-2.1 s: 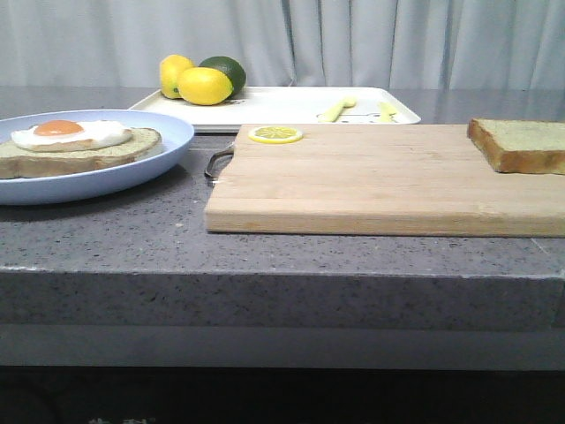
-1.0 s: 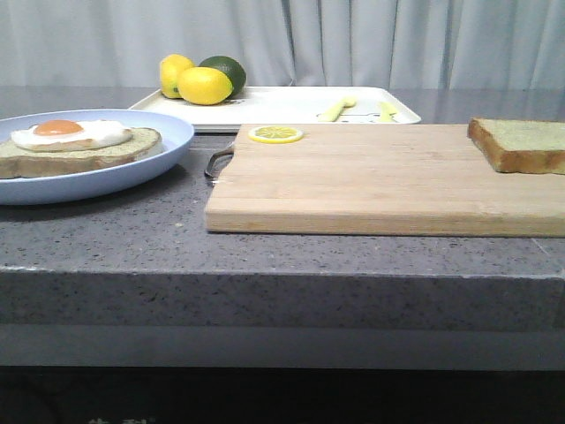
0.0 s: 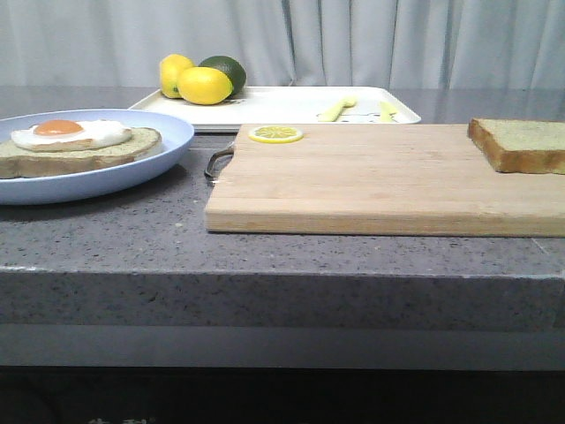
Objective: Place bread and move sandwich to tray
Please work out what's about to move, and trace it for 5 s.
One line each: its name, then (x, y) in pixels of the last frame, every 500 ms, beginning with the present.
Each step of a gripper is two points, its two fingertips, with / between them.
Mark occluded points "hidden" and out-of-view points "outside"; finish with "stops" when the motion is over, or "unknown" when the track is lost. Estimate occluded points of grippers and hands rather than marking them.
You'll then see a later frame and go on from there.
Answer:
plain bread slice: (528, 146) (528, 146) (528, 146) (528, 146) (528, 146) (528, 146) (528, 146) (526, 145) (487, 122) (403, 68) (315, 16)

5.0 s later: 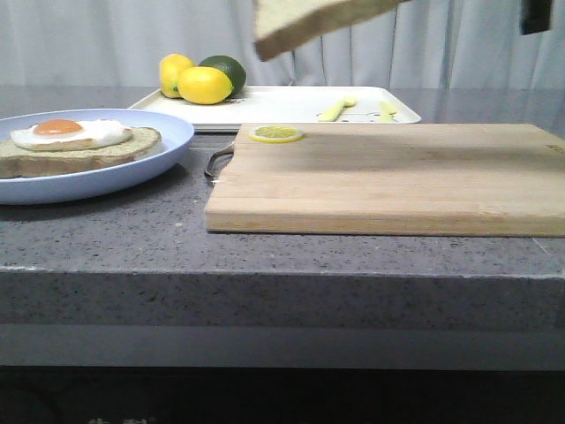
plain bread slice: (321, 16) (48, 9) (56, 55) (63, 95) (71, 107) (75, 112) (79, 117) stops
right gripper: outside outside (79, 19)/(102, 40) (84, 56)/(112, 86) (81, 54)/(123, 102) outside outside outside outside outside outside

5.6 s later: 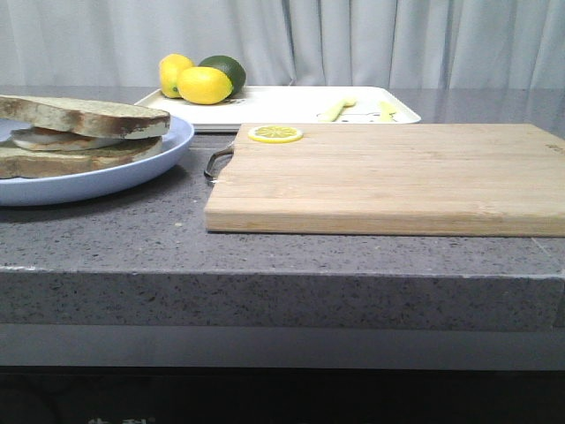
plain bread slice: (80, 117) hidden (210, 50) (212, 56) (215, 65) (218, 74) stops
light blue plate: (72, 157) (116, 75) (179, 58) (204, 87) (206, 95) (207, 104) stops
bread slice with fried egg: (75, 150) (120, 69) (182, 52) (206, 81) (208, 87) (210, 93) stops
left gripper: outside (69, 18)/(51, 32) (107, 55)/(91, 65) outside outside outside outside outside outside outside outside

